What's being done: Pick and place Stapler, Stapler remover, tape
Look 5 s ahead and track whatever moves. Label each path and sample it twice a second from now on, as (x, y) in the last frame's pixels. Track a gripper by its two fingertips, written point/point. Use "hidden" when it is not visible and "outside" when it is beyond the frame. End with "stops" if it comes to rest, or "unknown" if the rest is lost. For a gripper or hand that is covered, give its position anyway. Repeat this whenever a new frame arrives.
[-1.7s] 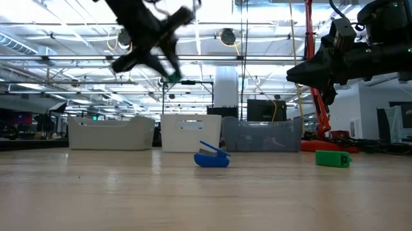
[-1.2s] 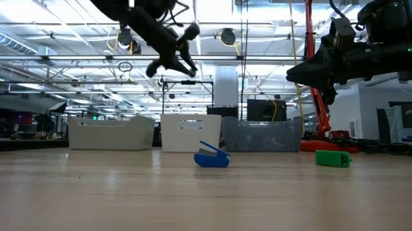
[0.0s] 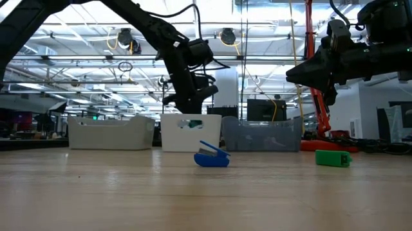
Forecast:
blue stapler: (212, 157) (212, 157) (212, 157) (212, 157) (212, 157) (212, 157) (212, 157) (212, 157) (212, 157) (212, 157) (206, 135)
robot's left gripper: (196, 123)/(200, 123) (197, 131)/(201, 131) (195, 131)/(203, 132) (201, 101)/(210, 95) (208, 67)/(200, 64) (220, 79)/(214, 73) (220, 123)/(215, 117) (223, 141)/(219, 137) (218, 161)/(215, 160) (208, 164)/(206, 163) (202, 158)/(202, 158)

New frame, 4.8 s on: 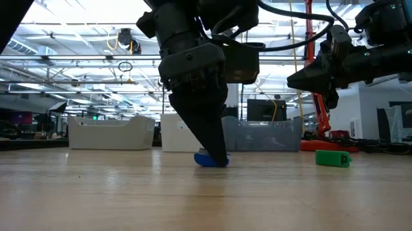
blue stapler: (212, 157) (198, 102) (196, 93) (194, 85) (195, 117) hidden hidden hidden hidden hidden hidden
robot's left gripper: (204, 165)/(203, 164) (203, 111)/(204, 109) (201, 66)/(204, 65) (197, 85)/(200, 85) (201, 118)/(204, 118) (200, 128)/(203, 128) (198, 132)/(200, 133) (198, 131)/(204, 132) (203, 101)/(210, 98) (249, 57)/(249, 55) (267, 73)/(272, 71)

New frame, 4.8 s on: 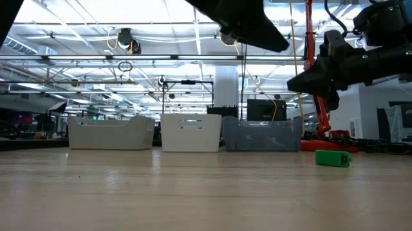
robot's left gripper: (277, 49)/(280, 47) (222, 79)/(230, 69) (196, 69)/(202, 56) (152, 66)/(153, 51) (125, 74)/(123, 61) (125, 78)/(123, 66) (127, 79)/(125, 68) stops
robot's right gripper: (286, 84)/(287, 88) (304, 79)/(302, 84) (341, 84)/(339, 87) (335, 90)/(335, 91) (332, 112)/(333, 113) (317, 111)/(332, 123) (318, 118)/(338, 132) (317, 136)/(340, 148) (325, 138)/(349, 150) (330, 152)/(355, 162) (331, 167)/(355, 176)

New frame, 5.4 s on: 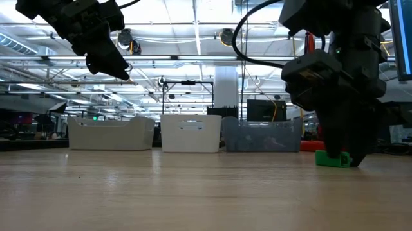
green stapler: (333, 158) (337, 158) (336, 158) (321, 150) (295, 137) (244, 106) (209, 64) (198, 47) (195, 41) (195, 42) (195, 44)
robot's left gripper: (129, 78)/(127, 68) (129, 78)/(127, 68) (129, 78)/(127, 68) (129, 78)/(127, 68) (143, 60)/(142, 46) (160, 66)/(157, 47) (187, 54)/(181, 28) (195, 59)/(192, 33) (198, 54)/(195, 29) (200, 49)/(198, 24) (200, 47)/(198, 27)
robot's right gripper: (336, 170)/(354, 177) (342, 173)/(351, 176) (341, 173)/(350, 176) (327, 157)/(335, 161) (299, 142)/(305, 147) (244, 109)/(249, 115) (205, 60)/(208, 69) (195, 44)/(197, 52) (192, 38)/(193, 46) stops

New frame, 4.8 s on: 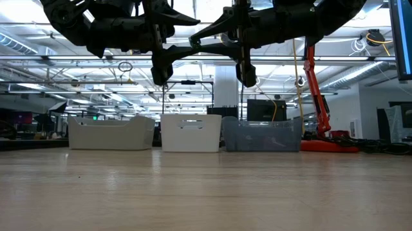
green stapler: (195, 44) (196, 44) (196, 51) (194, 83) (195, 98) (197, 113) (198, 123) hidden hidden hidden hidden
robot's left gripper: (200, 49)/(197, 23) (200, 43)/(199, 36) (201, 49)/(200, 41) (194, 84)/(196, 80) (190, 88)/(193, 86) (202, 114)/(204, 114) (198, 123)/(200, 124) (200, 126)/(202, 126) (199, 125)/(203, 126) (197, 87)/(204, 83) (185, 42)/(189, 33)
robot's right gripper: (192, 41)/(193, 49) (192, 41)/(193, 49) (209, 37)/(210, 54) (295, 101)/(296, 114) (303, 82)/(304, 89) (331, 98)/(330, 104) (334, 45)/(329, 55) (337, 45)/(331, 54) (336, 45)/(331, 54) (317, 57)/(313, 63) (306, 66)/(303, 72)

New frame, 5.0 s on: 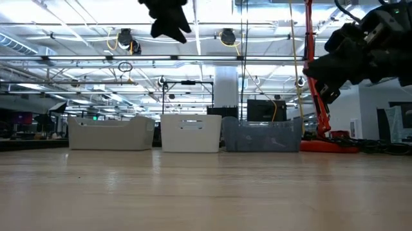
robot's left gripper: (185, 42)/(189, 33) (147, 28)/(147, 14) (112, 28)/(105, 12) (92, 48)/(82, 34) (102, 69)/(94, 58) (103, 71)/(96, 61) stops
robot's right gripper: (306, 66)/(303, 72) (306, 59)/(303, 64) (308, 58)/(305, 64) (310, 61)/(308, 66) (312, 76)/(310, 80) (309, 94)/(309, 96) (310, 95)/(309, 97) (306, 77)/(305, 80) stops

